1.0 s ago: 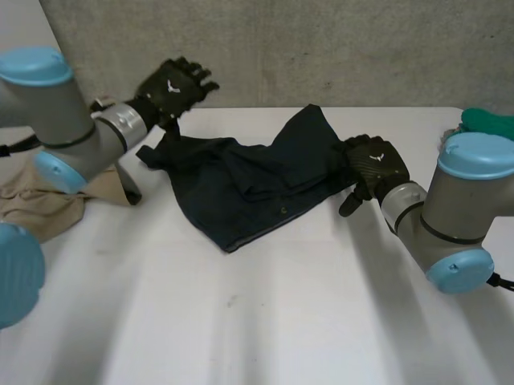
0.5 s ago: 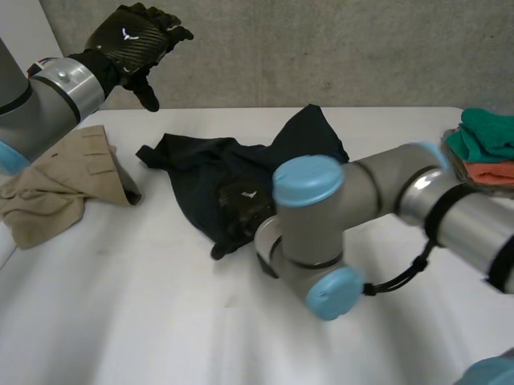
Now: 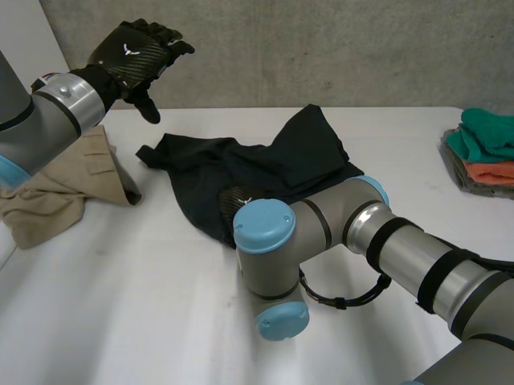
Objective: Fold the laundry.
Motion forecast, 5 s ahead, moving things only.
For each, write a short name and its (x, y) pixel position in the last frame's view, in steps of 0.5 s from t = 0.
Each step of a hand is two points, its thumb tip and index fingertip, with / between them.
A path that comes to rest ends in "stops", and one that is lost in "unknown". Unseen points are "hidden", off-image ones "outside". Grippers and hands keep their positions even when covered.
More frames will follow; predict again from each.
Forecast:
dark navy shorts: (251, 178) (243, 160) (246, 143) (253, 110) (268, 63) (253, 171) (255, 186) (255, 194) (254, 194) (257, 174) (267, 127)
left robot hand: (155, 120)/(193, 51) (122, 171)/(147, 110) (140, 132)/(164, 81) (154, 100)/(178, 58) outside (204, 177)/(219, 155) (186, 219)/(200, 197) (173, 246)/(189, 221) (170, 258)/(190, 227) (148, 214)/(169, 189) (106, 80)/(125, 63)
right robot hand: (236, 247)/(227, 229) (265, 172)/(251, 152) (345, 119)/(330, 99) (410, 77)/(394, 56) outside (353, 186)/(340, 168) (351, 219)/(338, 197) (351, 225)/(340, 203) (360, 197)/(346, 173) (381, 160)/(364, 136) (418, 77)/(399, 52)

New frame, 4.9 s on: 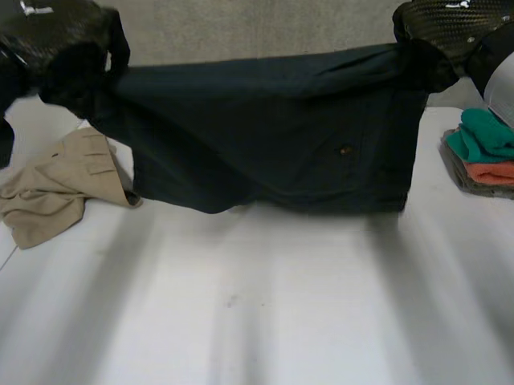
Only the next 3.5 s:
dark navy shorts: (263, 128) (271, 125) (243, 127) (265, 257) (265, 261) (262, 260) (259, 260) (257, 260)
left robot hand: (98, 93)/(118, 74) (132, 54)/(147, 40) (137, 115)/(153, 98) (151, 334)/(180, 314) (173, 235)/(202, 193) (165, 232)/(191, 196) (158, 229)/(180, 198) (153, 226)/(171, 201)
right robot hand: (426, 83)/(406, 58) (389, 68)/(373, 47) (357, 122)/(343, 100) (384, 287)/(362, 263) (389, 277)/(361, 245) (386, 276)/(359, 243) (383, 275)/(356, 242) (381, 274)/(353, 241)

